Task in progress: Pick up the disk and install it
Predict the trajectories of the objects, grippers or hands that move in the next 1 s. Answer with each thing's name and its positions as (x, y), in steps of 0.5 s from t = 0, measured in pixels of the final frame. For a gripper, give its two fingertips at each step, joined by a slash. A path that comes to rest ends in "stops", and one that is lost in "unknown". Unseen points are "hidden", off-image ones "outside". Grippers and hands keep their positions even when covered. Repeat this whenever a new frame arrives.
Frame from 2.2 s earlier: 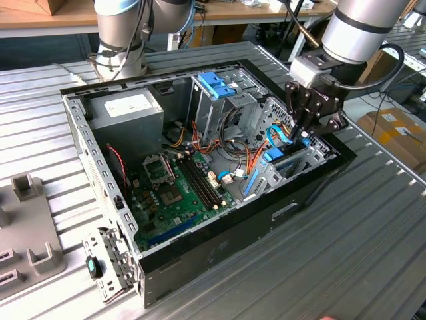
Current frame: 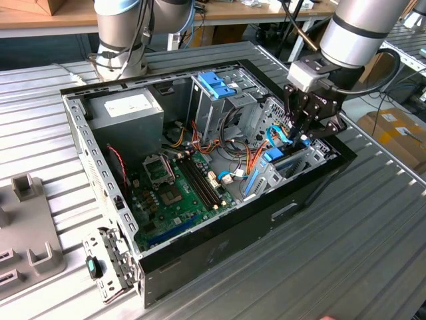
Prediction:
black two-finger gripper: (290, 140)/(297, 144) (292, 136)/(299, 140) (294, 132)/(302, 136)

